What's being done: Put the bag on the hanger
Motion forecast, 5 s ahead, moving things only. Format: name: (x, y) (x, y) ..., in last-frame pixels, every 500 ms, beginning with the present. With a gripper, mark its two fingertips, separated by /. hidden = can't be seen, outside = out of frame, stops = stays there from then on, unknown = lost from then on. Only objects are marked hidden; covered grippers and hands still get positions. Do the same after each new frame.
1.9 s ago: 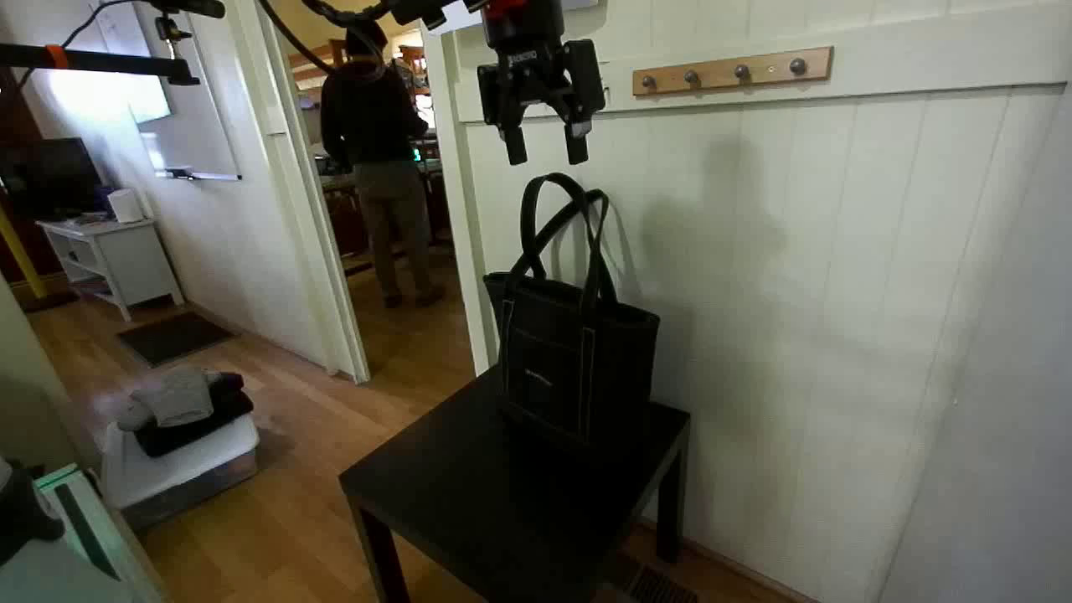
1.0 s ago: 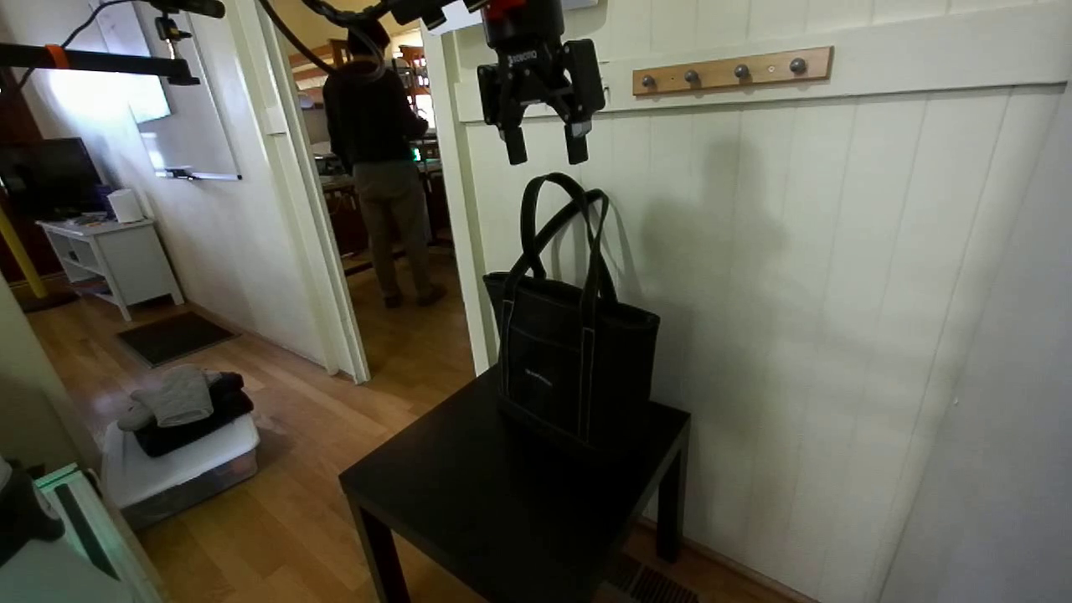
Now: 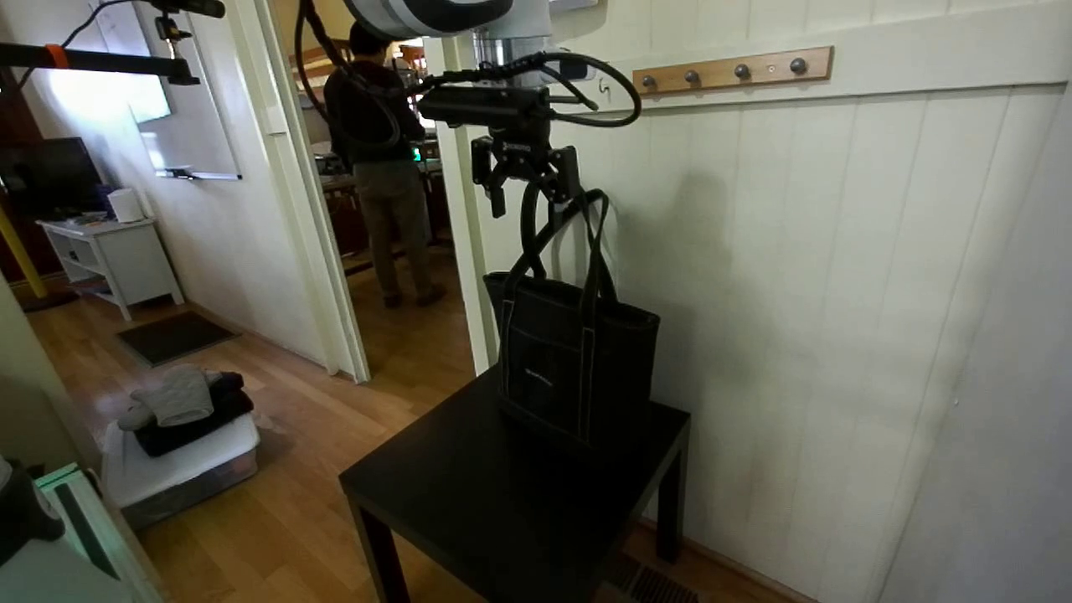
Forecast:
gripper: (553, 226)/(501, 216) (549, 228)/(500, 220) (551, 228)/(501, 220) (559, 232)/(511, 226) (573, 240)/(528, 236) (592, 240)/(548, 240) (603, 244)/(560, 245) (605, 253)/(564, 254) (606, 250)/(571, 252) (591, 261)/(580, 261) (587, 257)/(586, 256)

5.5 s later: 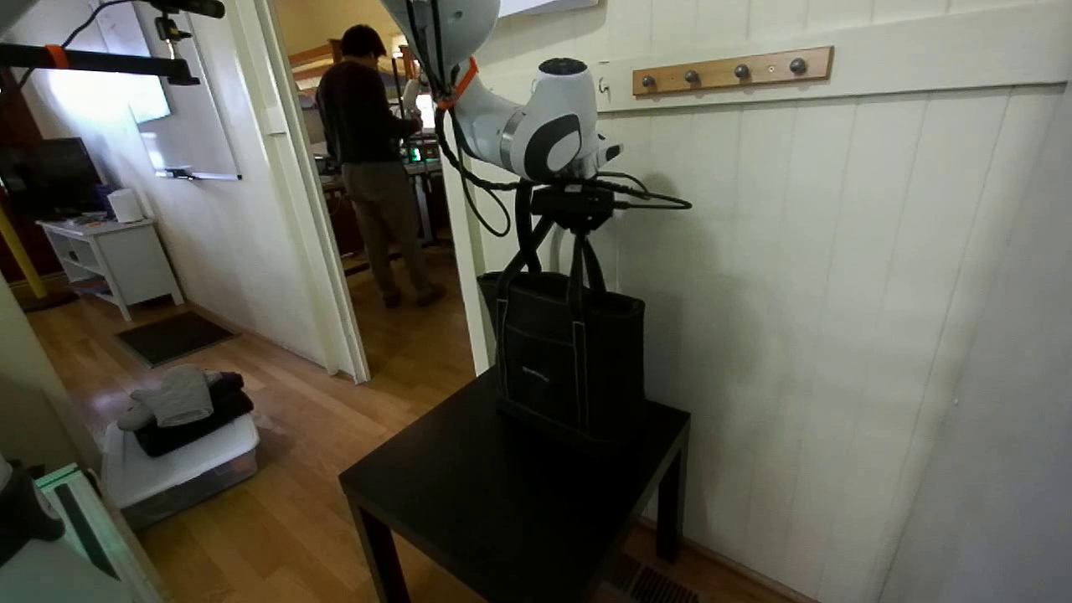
black tote bag: (565, 342) (557, 340) (546, 343) (551, 334) (523, 313) (493, 290) (511, 263) (506, 239) (509, 239) (512, 241) (521, 239)
gripper: (584, 240)/(582, 240) (578, 233)/(576, 233) (555, 219)/(553, 218) (539, 201)/(537, 201) (513, 179)/(511, 179) (495, 152)/(493, 151) (491, 122)/(489, 121) (499, 102)/(498, 101) (502, 110)/(500, 109) (508, 106)/(506, 105) (525, 109)/(523, 108)

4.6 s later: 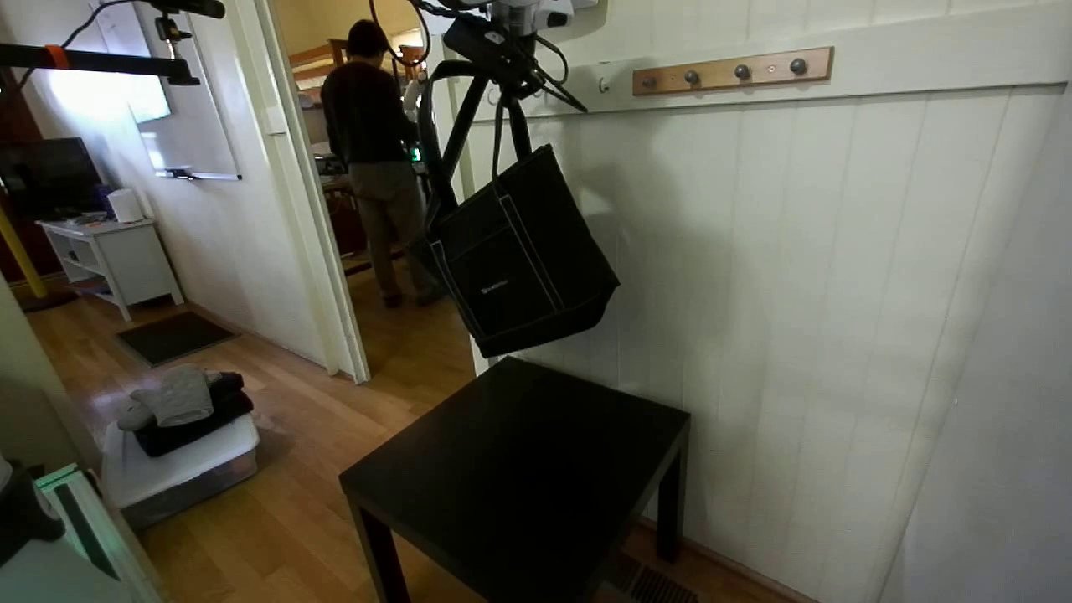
black tote bag: (513, 241) (523, 239) (534, 236) (543, 235) (543, 240) (546, 226) (550, 230) (552, 234) stops
gripper: (511, 107)/(510, 106) (527, 108)/(525, 107) (540, 104)/(538, 103) (541, 108)/(539, 107) (541, 110)/(539, 109) (548, 91)/(546, 90) (554, 103)/(553, 102) (561, 108)/(559, 107) (564, 113)/(562, 113) (555, 106)/(554, 105) (559, 119)/(558, 118)

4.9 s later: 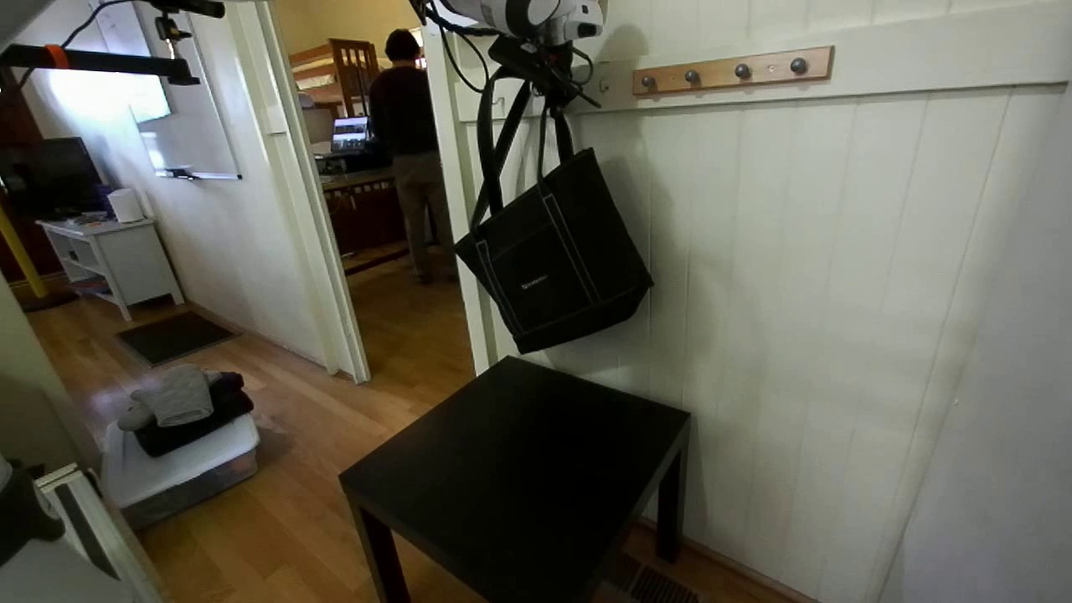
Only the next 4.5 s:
gripper: (558, 117)/(557, 116) (561, 121)/(557, 119) (579, 120)/(560, 112) (589, 118)/(557, 107) (584, 112)/(552, 101) (576, 97)/(541, 87) (559, 88)/(520, 79) (537, 91)/(496, 83) (522, 88)/(476, 80) (510, 93)/(464, 85)

